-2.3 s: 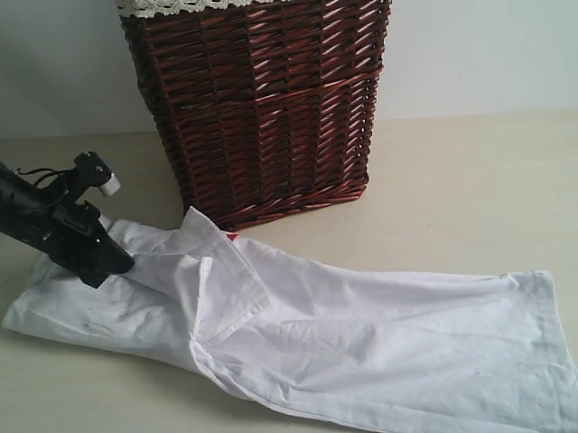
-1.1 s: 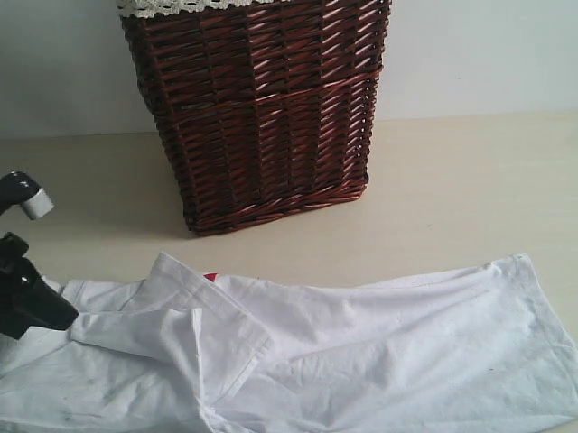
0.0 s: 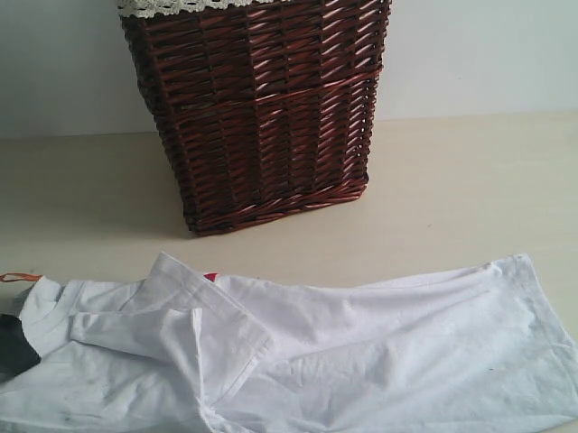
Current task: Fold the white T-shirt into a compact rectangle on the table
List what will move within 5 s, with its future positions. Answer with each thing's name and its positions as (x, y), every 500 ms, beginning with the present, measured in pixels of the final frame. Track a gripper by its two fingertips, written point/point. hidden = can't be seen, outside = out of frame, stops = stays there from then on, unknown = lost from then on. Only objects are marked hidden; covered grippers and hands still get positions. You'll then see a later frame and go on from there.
white T-shirt: (303, 357) (305, 360) (307, 363) (280, 356) (252, 349) (224, 344) (191, 343) (175, 337) (194, 321) (256, 311) (340, 324)
robot's left gripper: outside/(34, 363) outside/(42, 352) (82, 384)/(88, 383) (74, 397)/(79, 398) (5, 288)/(13, 290) outside outside outside (59, 211)/(66, 210) (187, 148)/(195, 147) (407, 240)/(418, 244)

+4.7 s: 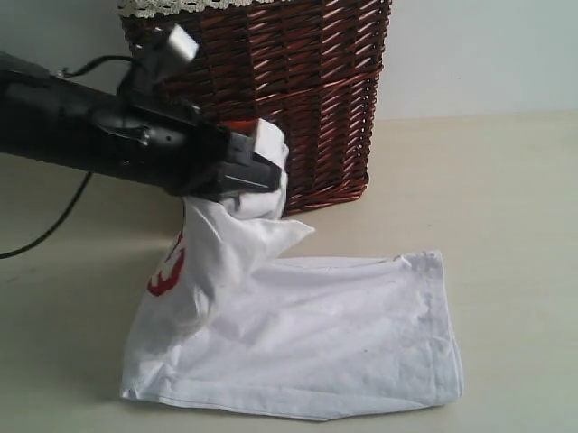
white T-shirt: (289, 314) (375, 330) (392, 342) stops
robot's left gripper: (263, 175)/(271, 174) (462, 264)/(476, 271) (479, 206)/(532, 240) (416, 313)/(418, 315) (231, 90)/(232, 90) outside outside outside outside outside outside

